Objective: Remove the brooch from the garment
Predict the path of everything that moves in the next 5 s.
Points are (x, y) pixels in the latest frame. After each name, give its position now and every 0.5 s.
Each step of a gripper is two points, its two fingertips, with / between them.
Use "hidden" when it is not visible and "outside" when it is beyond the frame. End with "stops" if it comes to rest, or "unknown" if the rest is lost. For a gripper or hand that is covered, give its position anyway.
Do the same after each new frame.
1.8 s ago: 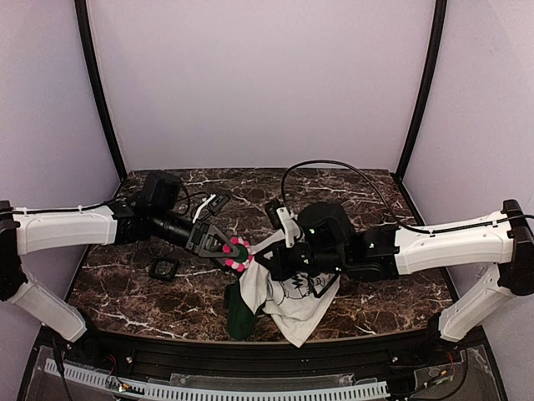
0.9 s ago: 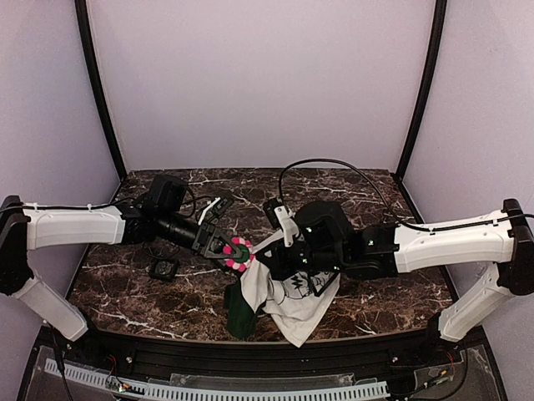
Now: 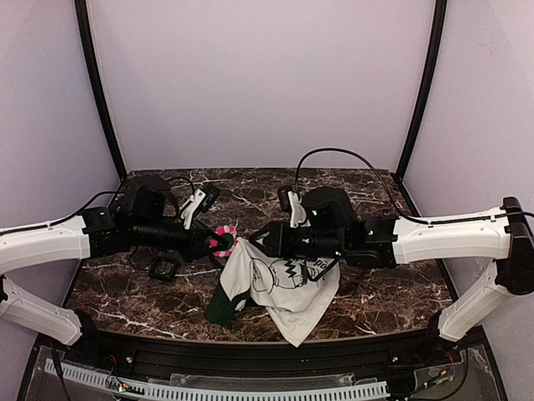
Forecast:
pink flower brooch: (224, 241) (222, 242) (221, 243) (221, 243) (222, 242) (230, 227) (232, 225) (230, 230) (226, 233) (221, 236) (216, 240)
left gripper: (227, 241)/(225, 246) (227, 243)/(225, 248) (227, 244)/(225, 249) (227, 245)/(225, 249) (229, 245)/(227, 250) (225, 234)/(223, 238) (226, 220)/(223, 227) (231, 227)/(229, 233) (227, 231)/(226, 236) (224, 235)/(222, 240) (220, 239)/(218, 244)
right gripper: (248, 238)/(249, 241) (237, 243)/(237, 247) (233, 242)/(234, 246) (233, 240)/(233, 244) (234, 240)/(235, 243) (241, 224)/(242, 227) (244, 220)/(244, 223) (241, 225)/(242, 229) (243, 231)/(244, 235) (246, 237)/(247, 241) (248, 243)/(249, 247)

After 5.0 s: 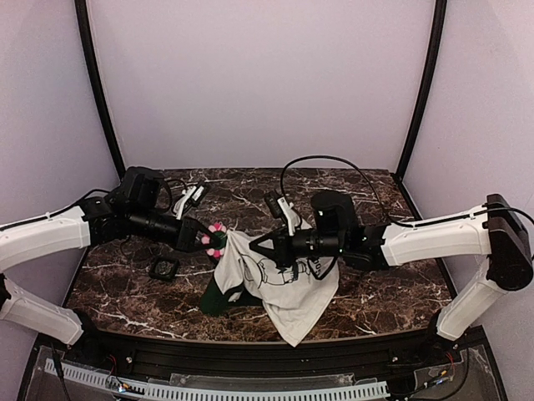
pink flower brooch: (215, 240) (219, 235) (222, 231) (223, 224) (226, 217) (225, 219) (224, 218) (225, 220) (230, 236) stops
white and green printed shirt: (275, 280) (269, 282) (262, 283) (260, 282) (261, 282) (261, 282) (260, 282) (260, 282) (262, 286) stops
left gripper: (219, 240)/(218, 244) (222, 236)/(220, 240) (224, 232)/(223, 236) (224, 226)/(223, 231) (228, 219)/(226, 223) (226, 221)/(225, 226) (226, 221)/(224, 226) (226, 221)/(225, 226) (230, 224)/(229, 229) (232, 234)/(231, 239) (233, 236)/(232, 240)
right gripper: (249, 244)/(249, 247) (233, 250)/(234, 254) (218, 256)/(219, 260) (217, 245)/(218, 249) (241, 210)/(242, 215) (234, 213)/(235, 217) (231, 210)/(232, 214) (233, 209)/(234, 214) (235, 224)/(236, 229) stops

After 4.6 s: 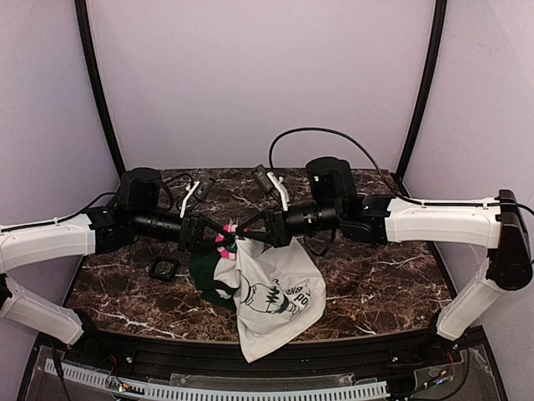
pink flower brooch: (229, 241) (230, 239) (234, 232) (233, 229) (232, 223) (231, 225) (234, 232) (233, 236) (232, 239) stops
left gripper: (233, 237)/(231, 242) (234, 236)/(232, 240) (232, 227)/(230, 232) (232, 225)/(230, 229) (231, 220)/(230, 224) (230, 220)/(228, 224) (231, 222)/(229, 226) (229, 214)/(228, 220) (233, 229)/(230, 238) (235, 236)/(233, 241) (236, 236)/(234, 241)
right gripper: (236, 229)/(237, 233) (234, 228)/(235, 232) (248, 225)/(248, 229) (251, 226)/(252, 230) (247, 225)/(248, 229) (245, 225)/(246, 229) (248, 229)/(249, 232) (248, 232)/(249, 235) (247, 234)/(248, 237) stops

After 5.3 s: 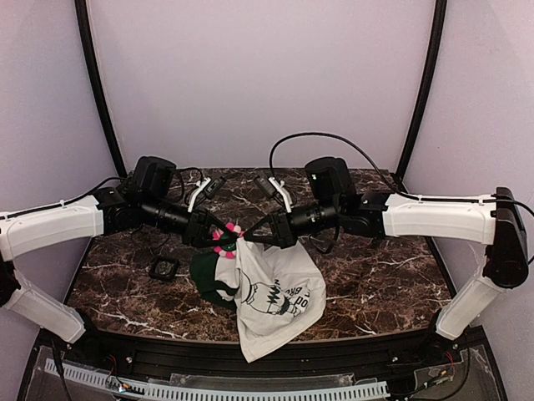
pink flower brooch: (228, 240) (228, 243) (225, 238) (220, 230) (220, 222) (222, 223) stops
left gripper: (236, 236)/(234, 241) (235, 237)/(234, 241) (232, 232)/(230, 236) (227, 224)/(225, 228) (227, 216)/(225, 220) (229, 217)/(228, 221) stops
right gripper: (243, 235)/(244, 238) (242, 235)/(243, 239) (238, 243)/(238, 247) (233, 249)/(234, 253) (233, 246)/(234, 250) (230, 232)/(231, 235) (227, 231)/(228, 235) (227, 230)/(228, 234) (226, 227)/(227, 231) (227, 224)/(228, 229) (233, 226)/(234, 232)

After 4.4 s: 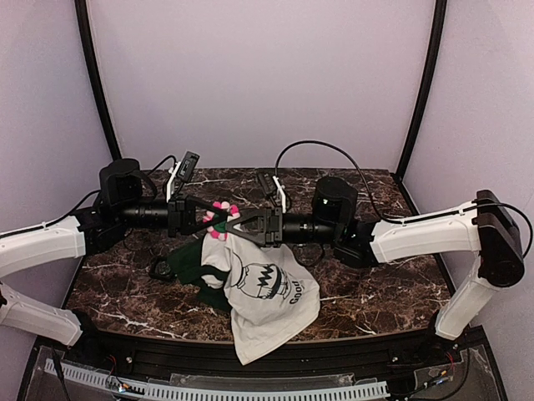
pink flower brooch: (221, 220) (223, 223) (226, 227) (228, 230) (226, 230) (224, 231) (224, 231) (223, 234) (222, 238) (223, 244) (226, 253)
white and green printed shirt: (252, 282) (253, 284) (254, 285) (254, 287) (254, 287) (254, 287) (253, 287) (253, 288) (254, 290) (255, 292) (255, 295)
left gripper: (228, 214)/(226, 218) (230, 217)/(229, 221) (233, 220)/(231, 225) (235, 224)/(234, 228) (233, 223)/(231, 227) (232, 224)/(230, 229) (232, 225)/(230, 229) (230, 227)/(229, 231) (230, 232)/(228, 236) (231, 239)/(230, 243) (234, 248)/(232, 252)
right gripper: (225, 224)/(226, 228) (231, 225)/(233, 231) (237, 227)/(239, 234) (243, 228)/(246, 236) (239, 224)/(240, 229) (234, 225)/(234, 229) (233, 226)/(233, 230) (230, 229)/(231, 233) (230, 233)/(230, 237) (232, 239)/(232, 243) (235, 249)/(236, 253)

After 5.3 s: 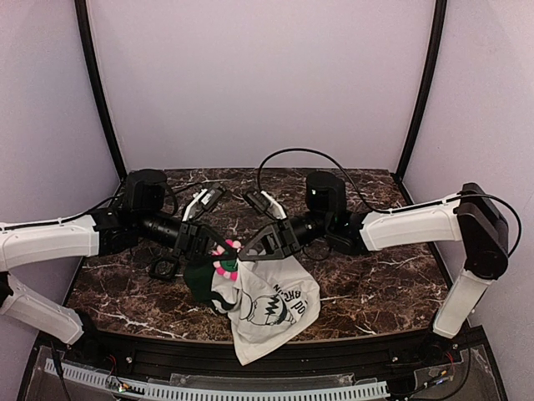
pink flower brooch: (228, 259) (230, 240) (230, 231) (228, 230) (230, 232) (235, 233) stops
white and green printed shirt: (255, 297) (257, 289) stops
left gripper: (236, 253)/(234, 257) (237, 233)/(235, 237) (236, 224)/(234, 228) (234, 223)/(232, 228) (232, 220)/(230, 225) (233, 224)/(231, 230) (233, 230)/(231, 236) stops
right gripper: (238, 255)/(239, 259) (239, 227)/(240, 231) (238, 219)/(239, 223) (236, 224)/(237, 228) (236, 227)/(237, 231) (243, 227)/(244, 231) (244, 228)/(244, 232) (244, 230)/(245, 235) (243, 229)/(244, 234) stops

